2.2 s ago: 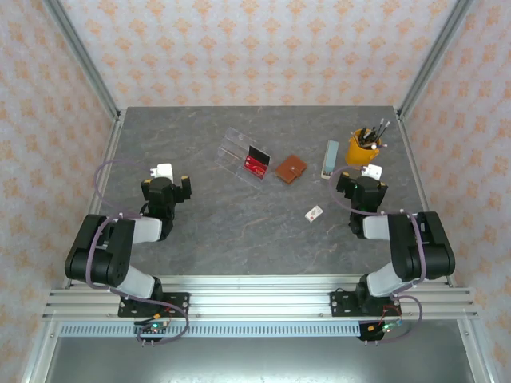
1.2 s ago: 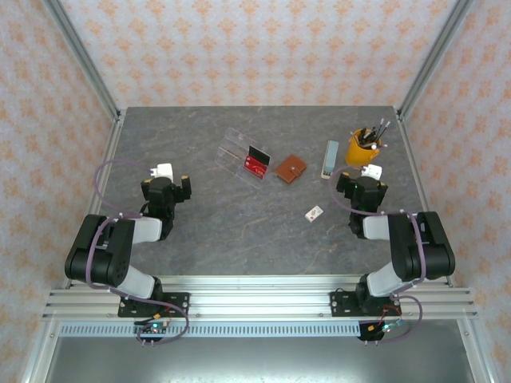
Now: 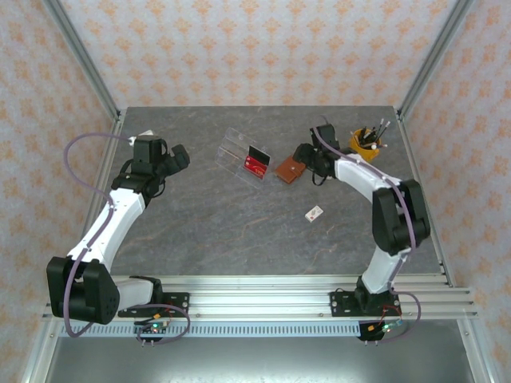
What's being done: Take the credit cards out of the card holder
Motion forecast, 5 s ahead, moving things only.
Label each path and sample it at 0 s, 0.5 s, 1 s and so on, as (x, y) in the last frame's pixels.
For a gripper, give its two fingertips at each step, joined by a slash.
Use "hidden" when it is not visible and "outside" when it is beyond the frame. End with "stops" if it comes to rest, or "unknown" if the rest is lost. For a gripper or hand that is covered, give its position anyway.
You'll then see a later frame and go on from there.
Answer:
brown leather card holder: (291, 168) (291, 168) (289, 175) (284, 195) (279, 211) (270, 209) (267, 209) (266, 209) (267, 208) (267, 205) (267, 203)
robot's left gripper: (152, 165)/(179, 153) (157, 172)/(183, 160) (159, 177)/(185, 166) (179, 194)/(204, 183) (227, 202)/(247, 193) (246, 210)/(257, 203) (251, 211)/(259, 206) (254, 213)/(262, 209) (258, 210)/(264, 205) (261, 204)/(262, 203) (260, 203)/(261, 202)
robot's right gripper: (299, 156)/(314, 165) (292, 155)/(304, 161) (290, 167)/(303, 170) (280, 195)/(295, 196) (288, 203)/(300, 208) (276, 203)/(285, 207) (274, 200)/(283, 203) (271, 206)/(277, 208) (270, 205)/(277, 208) (275, 201)/(285, 205) (270, 200)/(280, 203)

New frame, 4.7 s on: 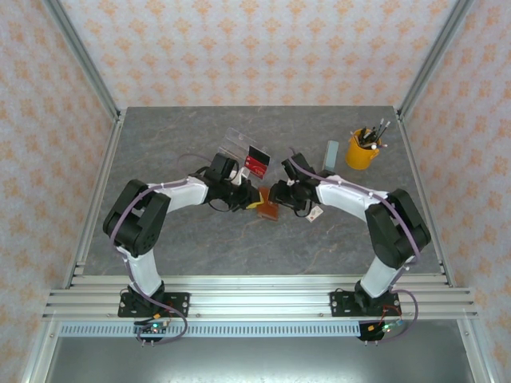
brown leather card holder: (267, 203) (267, 204) (265, 204) (263, 204) (263, 205) (263, 205) (264, 205) (263, 205) (258, 207) (255, 210) (245, 207)
robot's left gripper: (261, 203)/(262, 202) (260, 203)/(261, 202) (259, 203)/(260, 202) (256, 203)/(257, 203) (257, 203)/(258, 203) (257, 205)/(258, 204) (257, 205)/(258, 204) (255, 206)/(256, 205) (246, 209)/(256, 205) (228, 206)/(251, 196) (203, 207)/(226, 194)
robot's right gripper: (273, 199)/(284, 203) (268, 200)/(278, 204) (267, 202)/(276, 205) (276, 204)/(282, 206) (266, 203)/(273, 205) (263, 204)/(271, 207) (268, 203)/(269, 203) (278, 204)/(278, 204) (279, 206)/(286, 208) (275, 209)/(277, 210) (261, 197)/(261, 197)

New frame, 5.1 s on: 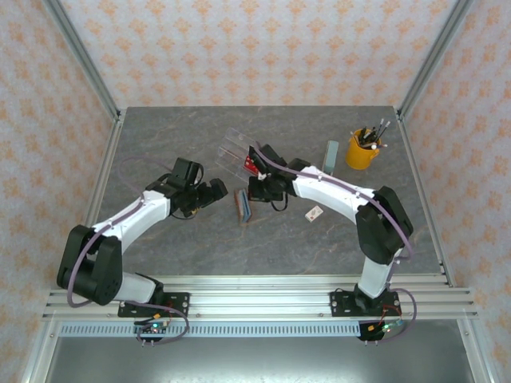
robot's left gripper: (199, 206)/(222, 193) (180, 203)/(205, 190) (187, 208)/(211, 195) (208, 208)/(222, 200) (227, 210)/(233, 206) (229, 205)/(233, 202) (231, 205)/(236, 202) (228, 206)/(233, 204) (232, 205)/(234, 205) (236, 208)/(238, 207) (228, 206)/(233, 204)
robot's right gripper: (254, 196)/(254, 196) (244, 196)/(245, 196) (239, 191)/(239, 191) (260, 196)/(261, 196) (273, 198)/(273, 198) (277, 201)/(277, 201) (277, 202)/(277, 202) (277, 203)/(277, 203) stops

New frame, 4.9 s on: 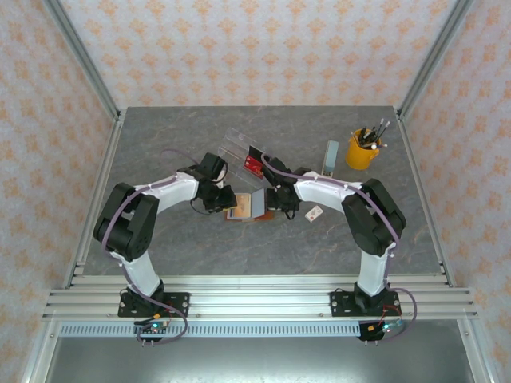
robot's right gripper: (277, 207)/(278, 207) (274, 202)/(281, 203) (256, 186)/(266, 187) (247, 201)/(253, 202) (249, 202)/(252, 203) (247, 202)/(251, 203) (246, 205)/(250, 206) (247, 206)/(249, 207) stops

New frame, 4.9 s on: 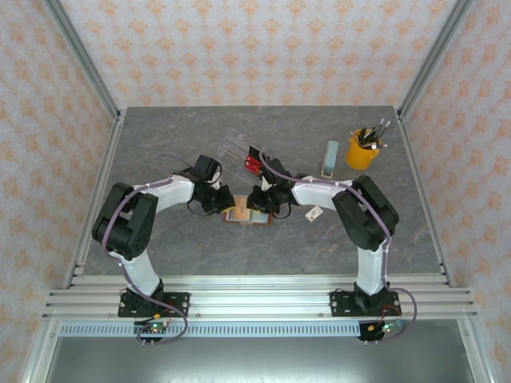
orange credit card: (242, 208) (245, 209) (246, 209) (245, 209) (248, 209) (251, 205) (254, 200) (246, 184) (238, 184) (235, 177) (235, 165)
robot's left gripper: (231, 208)/(233, 207) (230, 208)/(233, 207) (230, 203)/(233, 202) (235, 208)/(237, 207) (234, 208)/(236, 207) (234, 207)/(239, 205) (231, 196)/(244, 188) (241, 187)/(247, 179) (241, 182)/(241, 181) (213, 189)/(214, 189) (221, 164)/(222, 164)
robot's right gripper: (248, 207)/(251, 208) (253, 209)/(255, 210) (252, 209)/(255, 210) (249, 208)/(253, 209) (252, 208)/(255, 209) (258, 206)/(258, 206) (260, 199)/(260, 199) (253, 183)/(253, 183) (251, 183)/(253, 184) (275, 177)/(295, 184) (290, 178)/(317, 183)

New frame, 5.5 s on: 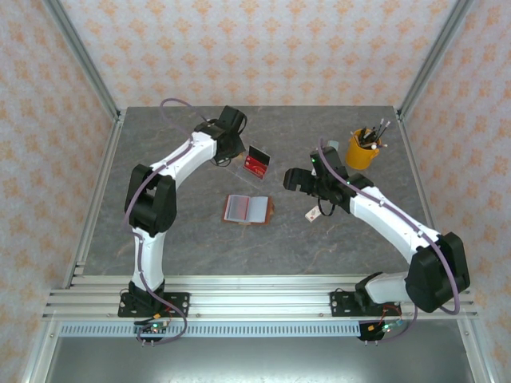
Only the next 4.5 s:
robot's left gripper: (230, 153)/(231, 152) (225, 148)/(226, 147) (228, 147)/(228, 147) (229, 149)/(232, 147) (234, 145)/(237, 142) (214, 155)/(225, 148) (179, 197)/(199, 181) (178, 198)/(200, 182) (193, 204)/(211, 191) (219, 202)/(228, 197)
robot's right gripper: (290, 180)/(316, 185) (286, 183)/(311, 189) (285, 183)/(310, 190) (285, 184)/(310, 190) (285, 184)/(310, 190) (278, 186)/(302, 190) (235, 202)/(257, 201) (239, 210)/(257, 210) (245, 210)/(257, 211) (248, 210)/(257, 211)

